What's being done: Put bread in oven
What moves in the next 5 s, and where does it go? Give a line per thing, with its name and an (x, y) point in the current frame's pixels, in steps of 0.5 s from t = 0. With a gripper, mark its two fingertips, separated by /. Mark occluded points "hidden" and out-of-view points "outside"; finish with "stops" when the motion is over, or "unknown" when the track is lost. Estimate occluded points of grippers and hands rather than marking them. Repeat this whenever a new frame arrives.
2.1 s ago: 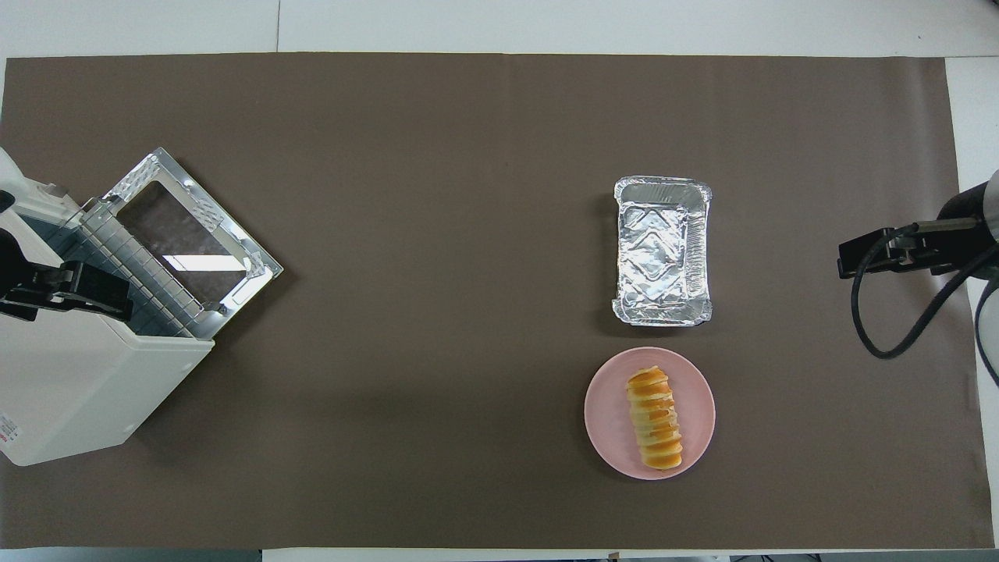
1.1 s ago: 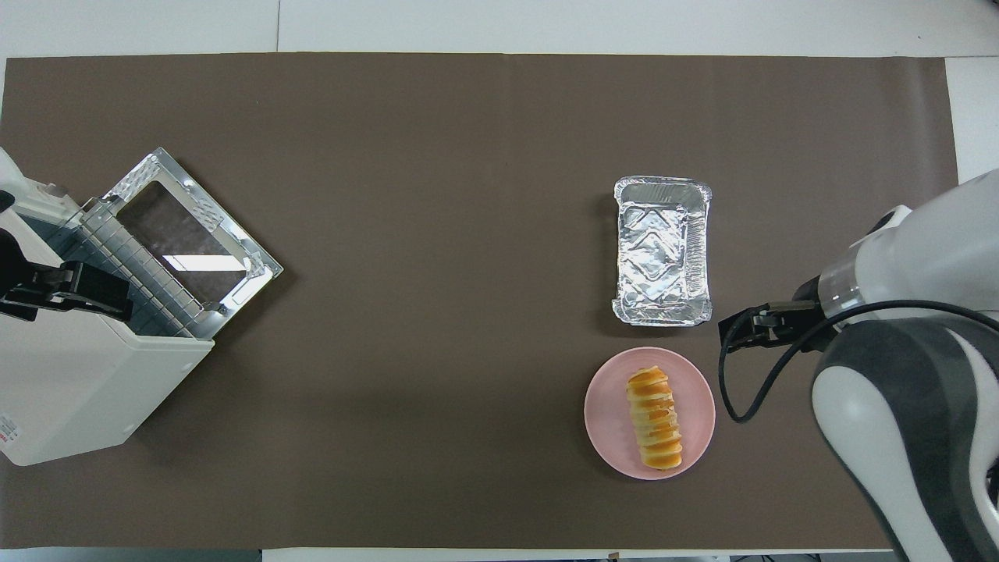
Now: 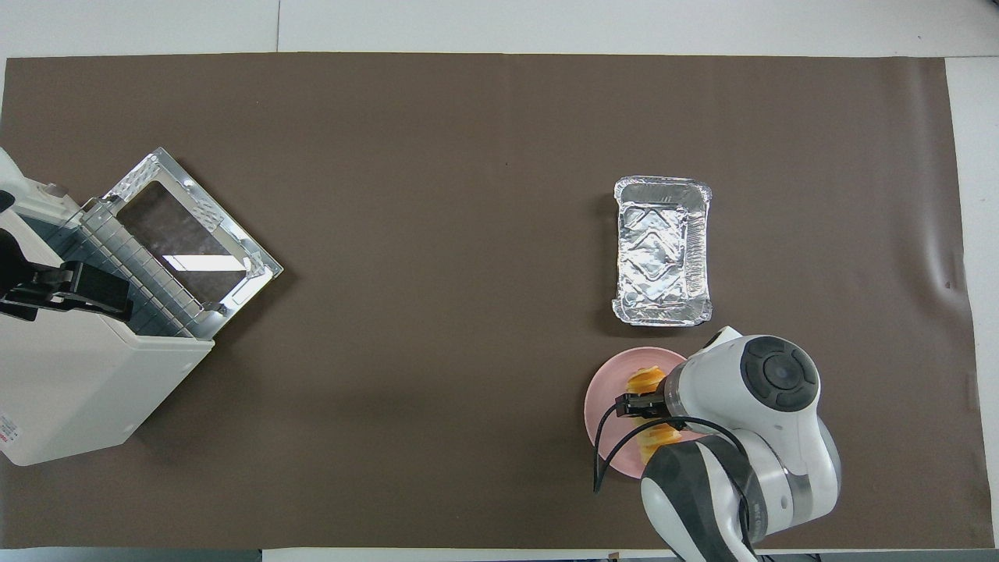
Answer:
golden bread roll: (654, 417) (647, 416) (651, 393) (671, 293) (654, 244) (646, 252) (642, 254) (640, 256) (642, 257) (641, 248) (567, 209)
aluminium foil tray: (662, 251) (662, 251) (662, 251) (662, 251) (662, 251) (662, 251) (660, 252) (659, 253) (661, 254) (660, 242) (581, 203)
robot's right gripper: (676, 406)/(628, 408) (644, 411)/(638, 411) (655, 389)/(650, 388) (673, 277)/(669, 277) (660, 232)/(656, 231) (650, 246)/(646, 245) (664, 246)/(643, 243) (731, 237)/(676, 233) (725, 269)/(690, 266) (702, 261)/(701, 261) (636, 211)/(635, 210)

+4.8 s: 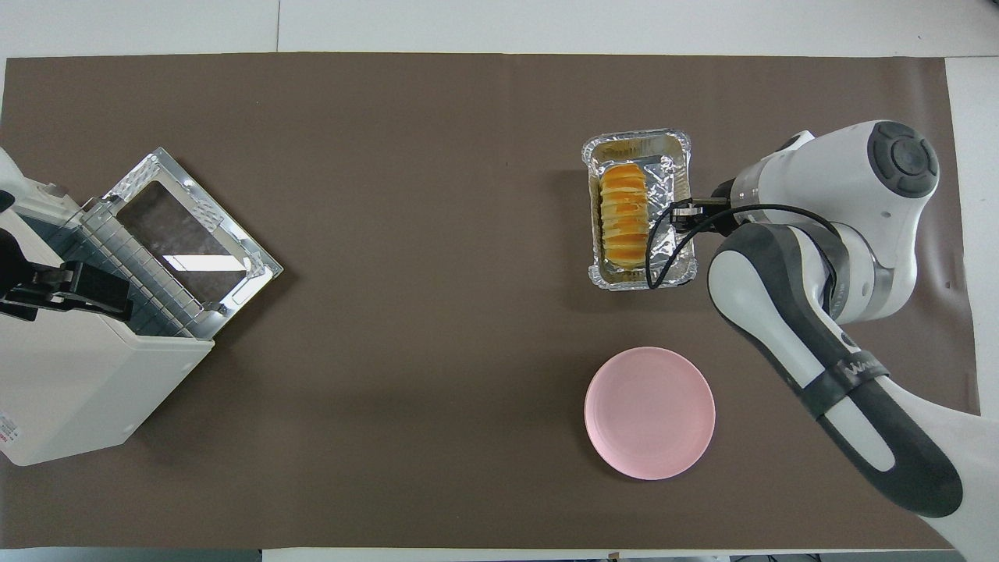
golden bread roll: (624, 215) (459, 200) (427, 222) (423, 234) stops
aluminium foil tray: (640, 209) (470, 194) (434, 217) (431, 228) stops
robot's left gripper: (116, 308)/(24, 309) (116, 308)/(24, 309) (116, 308)/(24, 309) (116, 308)/(24, 309) (117, 291)/(25, 292) (206, 256)/(123, 258) (457, 190)/(390, 203) (499, 233)/(441, 239) (499, 252)/(448, 259) (496, 255)/(463, 260) (481, 254)/(466, 257)
robot's right gripper: (680, 225)/(679, 225) (509, 215)/(508, 215) (473, 236)/(472, 236) (490, 238)/(460, 234) (649, 190)/(582, 184) (874, 218)/(793, 220) (948, 241)/(862, 243) (959, 241)/(872, 242) (984, 246)/(897, 243) stops

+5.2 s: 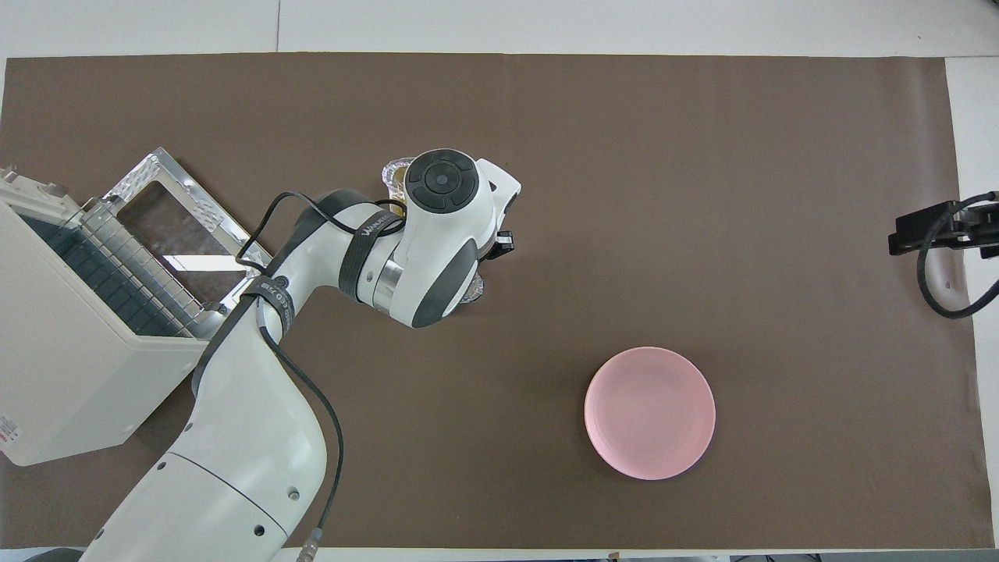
golden bread roll: (425, 236) (390, 233) (263, 216) (196, 235) (136, 259) (109, 277) (100, 282) stops
aluminium foil tray: (432, 229) (395, 227) (266, 205) (198, 224) (136, 248) (109, 263) (99, 270) stops
robot's left gripper: (472, 256)/(471, 256) (444, 243)/(443, 243) (318, 197)/(316, 198) (227, 207)/(226, 208) (185, 232)/(184, 232) (163, 251)/(162, 252) (148, 264)/(147, 264) (148, 264)/(146, 266) (158, 247)/(118, 275) (170, 204)/(109, 243) (116, 192)/(35, 225)

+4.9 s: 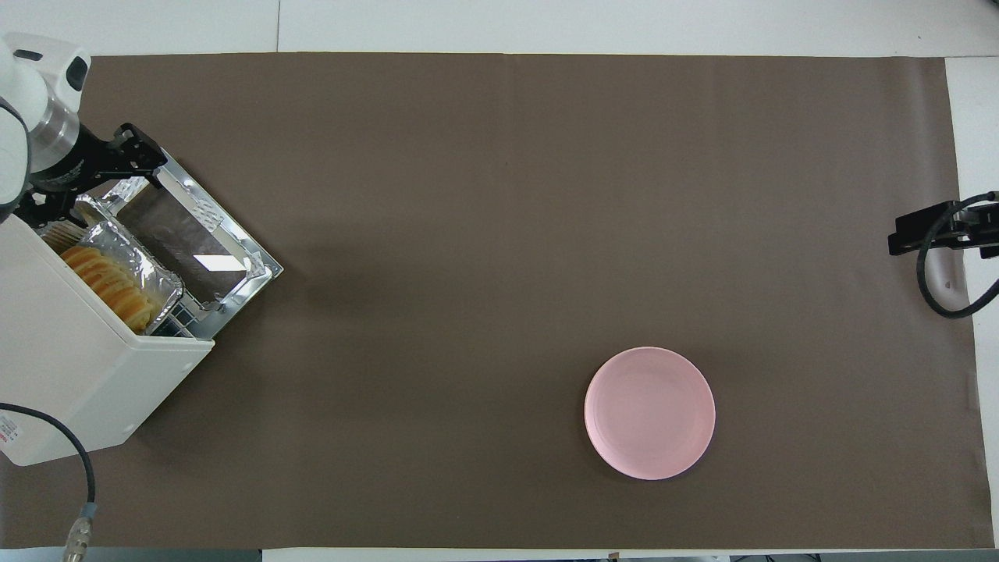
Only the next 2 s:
robot's left gripper: (133, 182)/(59, 217) (66, 244)/outside (57, 284)/outside (65, 306)/outside (76, 299)/outside

